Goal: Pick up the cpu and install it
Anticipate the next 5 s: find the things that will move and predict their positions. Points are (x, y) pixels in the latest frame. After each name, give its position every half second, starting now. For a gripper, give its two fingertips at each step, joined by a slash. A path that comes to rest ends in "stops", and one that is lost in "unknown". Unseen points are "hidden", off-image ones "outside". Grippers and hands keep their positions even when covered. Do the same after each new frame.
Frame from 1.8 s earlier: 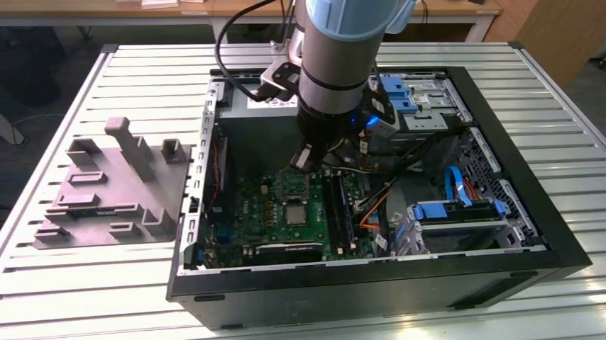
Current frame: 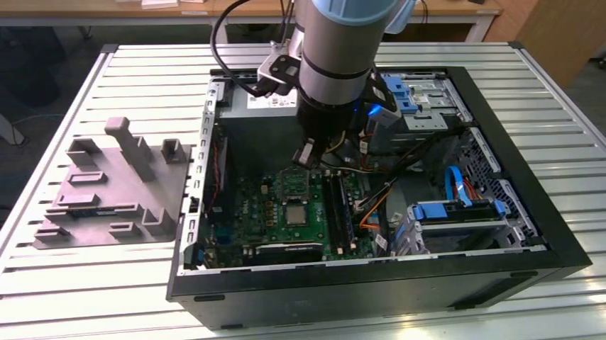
gripper: (315, 165)/(315, 165) (315, 165)/(314, 165) (314, 165)/(314, 165) (314, 164)/(314, 165) (314, 164)/(314, 165) (314, 164)/(314, 165) (313, 165)/(313, 165) (314, 170)/(313, 171) (313, 173)/(313, 174) stops

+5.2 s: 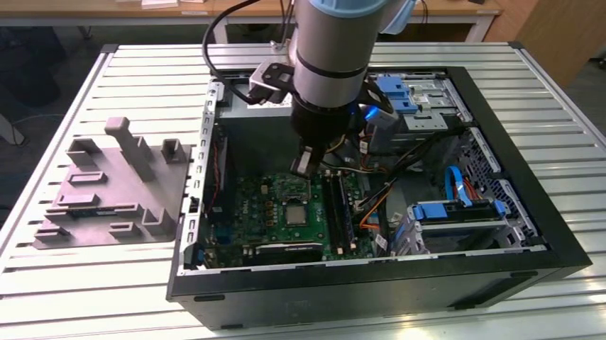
metal CPU socket cover: (294, 188) (295, 195) (295, 201) (295, 208) (295, 215) stops
gripper: (311, 178)/(311, 179) (311, 181)/(311, 181) (310, 185)/(310, 185) (310, 188)/(310, 188) (310, 188)/(310, 189) (310, 188)/(310, 189) (310, 188)/(310, 189) (314, 188)/(313, 189) (321, 187)/(321, 188) (325, 184)/(324, 184) (326, 180)/(326, 180)

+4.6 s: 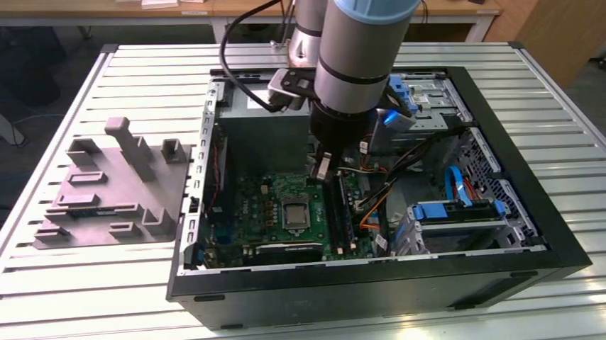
gripper: (325, 183)/(325, 183) (326, 179)/(326, 180) (325, 176)/(325, 176) (325, 173)/(325, 173) (325, 170)/(325, 171) (324, 168)/(323, 168) (320, 168)/(320, 168) (319, 169)/(319, 169) (318, 172)/(318, 173) (317, 177)/(317, 177) (318, 182)/(318, 182)

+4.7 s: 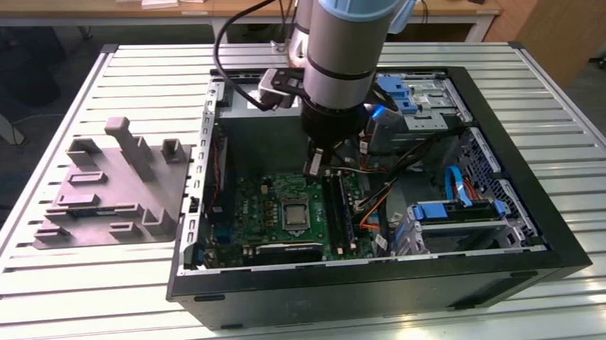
gripper: (318, 179)/(317, 180) (318, 183)/(318, 183) (318, 186)/(318, 186) (317, 189)/(317, 190) (317, 190)/(317, 190) (317, 190)/(317, 190) (317, 190)/(317, 191) (317, 192)/(317, 193) (317, 195)/(317, 195) stops

